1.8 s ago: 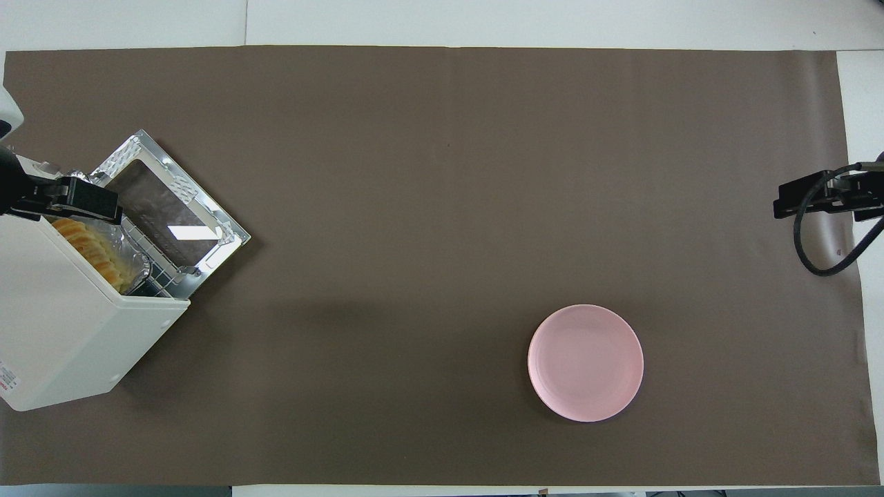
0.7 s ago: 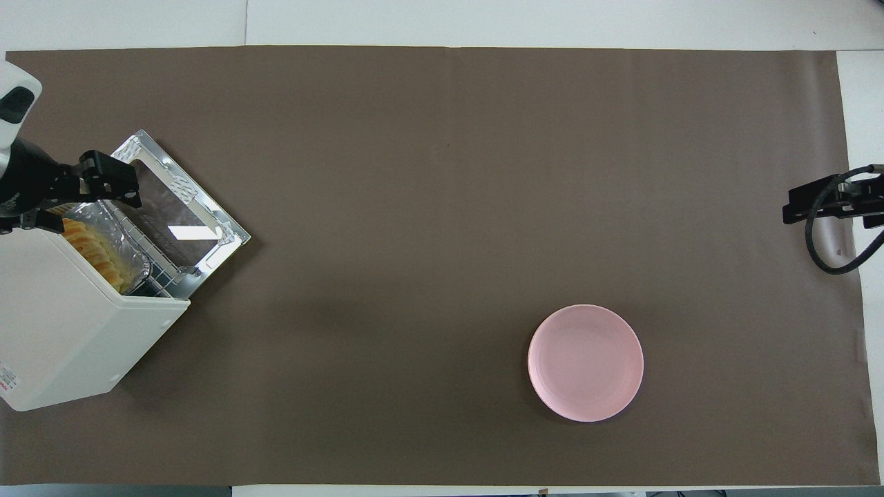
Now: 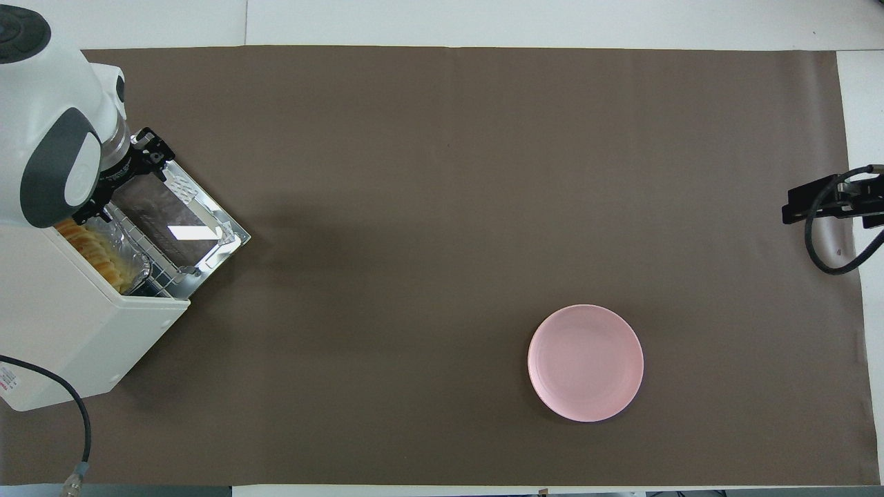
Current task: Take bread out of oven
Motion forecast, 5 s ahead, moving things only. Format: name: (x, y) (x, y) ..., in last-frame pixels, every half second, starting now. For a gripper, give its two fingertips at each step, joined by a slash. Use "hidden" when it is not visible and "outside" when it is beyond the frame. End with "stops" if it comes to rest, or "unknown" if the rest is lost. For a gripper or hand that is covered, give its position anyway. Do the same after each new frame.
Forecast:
foil tray: (98, 251) (98, 251) (98, 251) (106, 244) (148, 221) (298, 220) (414, 237) (435, 240) stops
golden ridged bread: (93, 255) (93, 255) (93, 255) (99, 246) (142, 221) (292, 223) hidden hidden (424, 246) stops
robot's left gripper: (150, 174)/(100, 211) (145, 181)/(99, 218) (130, 195)/(99, 221) (120, 213)/(119, 214) (192, 152)/(191, 152) (385, 195)/(384, 196) (443, 214)/(442, 214) (482, 227)/(463, 227) (436, 176)/(381, 186) (243, 176)/(181, 183) (150, 233)/(76, 232)
robot's right gripper: (865, 216)/(789, 213) (864, 222)/(788, 219) (864, 223)/(788, 219) (863, 223)/(787, 219) (867, 224)/(791, 220) outside/(821, 220) outside/(821, 221) outside/(812, 231) (764, 227)/(697, 239) (621, 214)/(561, 223) (515, 221)/(463, 223)

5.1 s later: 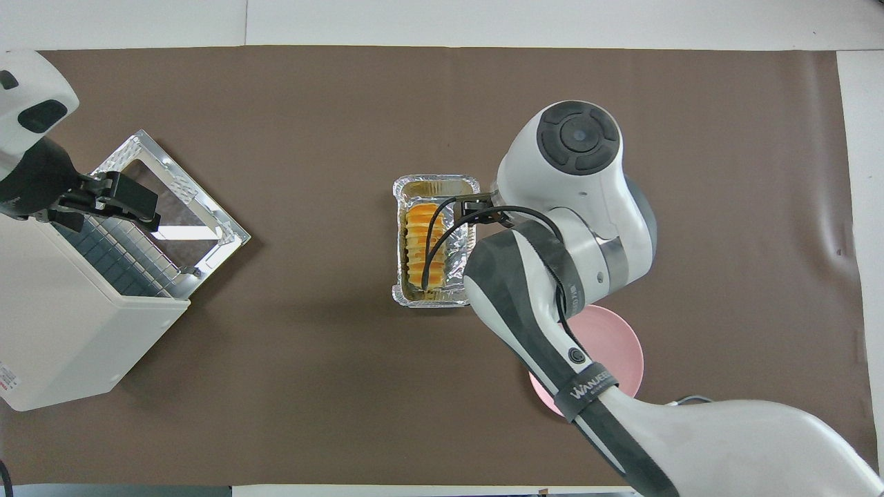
foil tray: (435, 240) (435, 240) (435, 240) (439, 232) (514, 194) (577, 190) (587, 198) (584, 206) stops
golden ridged bread: (424, 246) (424, 246) (424, 245) (430, 239) (500, 201) (560, 198) (569, 206) (566, 215) stops
robot's right gripper: (508, 224)/(456, 225) (500, 235)/(454, 231) (495, 245)/(458, 241) (474, 241)/(473, 240) (543, 199)/(542, 198) (625, 192)/(624, 191) (618, 203)/(617, 203) (619, 208)/(618, 208) (639, 206)/(610, 203) (632, 192)/(583, 190) (604, 199)/(558, 199)

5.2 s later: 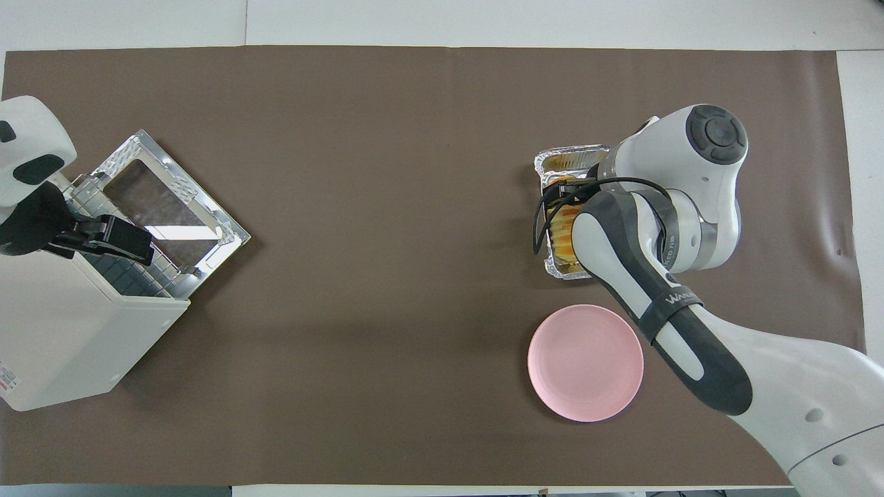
golden ridged bread: (565, 220) (565, 220) (571, 219) (595, 257) (587, 344) (582, 373) (578, 359) stops
robot's right gripper: (595, 202)/(551, 203) (583, 212)/(557, 212) (581, 203)/(573, 204) (599, 248)/(594, 248) (589, 341)/(583, 342) (586, 361)/(582, 362) (581, 349)/(577, 349) (596, 347)/(565, 347) (684, 307)/(622, 310) (810, 270)/(737, 278) (829, 222)/(755, 228)

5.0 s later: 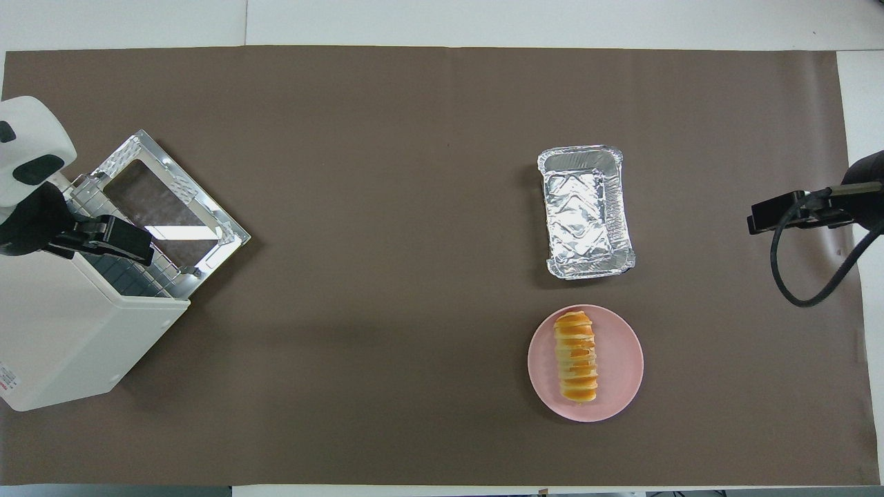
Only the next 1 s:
robot's right gripper: (829, 218)/(755, 225) (848, 222)/(774, 225) (861, 223)/(786, 224)

